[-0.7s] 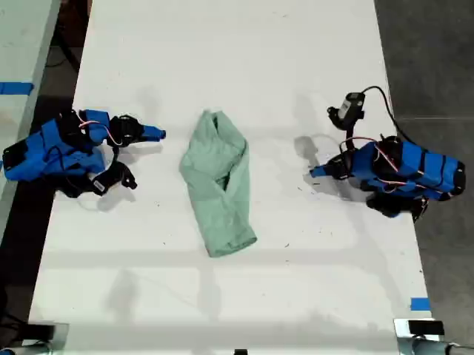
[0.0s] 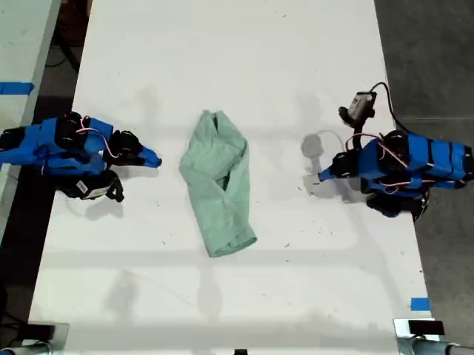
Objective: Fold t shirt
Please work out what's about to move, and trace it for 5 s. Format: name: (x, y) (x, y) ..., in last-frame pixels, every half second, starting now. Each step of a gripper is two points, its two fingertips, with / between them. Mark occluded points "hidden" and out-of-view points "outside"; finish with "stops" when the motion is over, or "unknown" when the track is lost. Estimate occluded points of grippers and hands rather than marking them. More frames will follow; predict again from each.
green t-shirt: (218, 184) (218, 184) (218, 185) (217, 185) (217, 185) (216, 204) (217, 200) (219, 186) (220, 183) stops
robot's left gripper: (160, 162)/(160, 162) (197, 208)/(211, 208) (207, 244)/(218, 245) (212, 246)/(213, 246) (213, 245)/(213, 245) (205, 270)/(206, 270) (198, 209)/(199, 209) (194, 139)/(210, 135) (128, 113)/(128, 112) (150, 170)/(150, 170) (159, 185)/(160, 185)
robot's right gripper: (324, 178)/(323, 178) (288, 195)/(278, 198) (271, 208)/(259, 213) (255, 222)/(242, 229) (251, 230)/(242, 235) (253, 266)/(252, 267) (242, 186)/(241, 187) (265, 132)/(248, 139) (317, 145)/(316, 145) (332, 188)/(331, 188) (327, 211)/(324, 213)

